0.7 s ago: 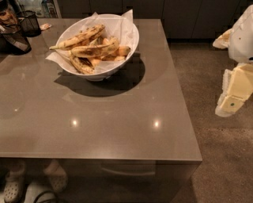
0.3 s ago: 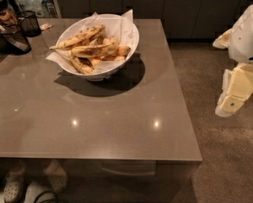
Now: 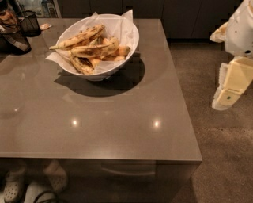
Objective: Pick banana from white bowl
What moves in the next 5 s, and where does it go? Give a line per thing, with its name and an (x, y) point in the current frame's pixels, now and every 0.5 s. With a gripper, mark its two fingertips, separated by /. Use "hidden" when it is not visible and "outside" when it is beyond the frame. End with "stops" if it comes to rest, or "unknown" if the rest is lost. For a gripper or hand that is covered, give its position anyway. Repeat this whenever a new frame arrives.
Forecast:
robot gripper: (219, 107)/(212, 38) (204, 91)/(194, 31) (195, 83)/(185, 27) (185, 75)/(176, 21) (164, 59)/(155, 11) (158, 56)/(148, 8) (145, 53)/(134, 5) (128, 48)/(116, 8) (117, 44)/(107, 15) (110, 43)/(102, 23) (109, 48)/(100, 32)

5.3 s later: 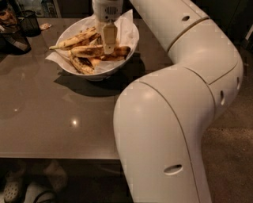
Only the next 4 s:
spotted ripe banana: (96, 49) (96, 49) (96, 49) (98, 48) (100, 48) (108, 43) (110, 41) (109, 42) (110, 44)
robot gripper: (108, 53)/(100, 39) (109, 57)/(102, 44) (110, 58)/(105, 46) (109, 57)/(105, 44) (108, 55)/(104, 43) (115, 53)/(111, 40) (116, 53)/(112, 38) (115, 54)/(112, 39) (116, 57)/(113, 41)

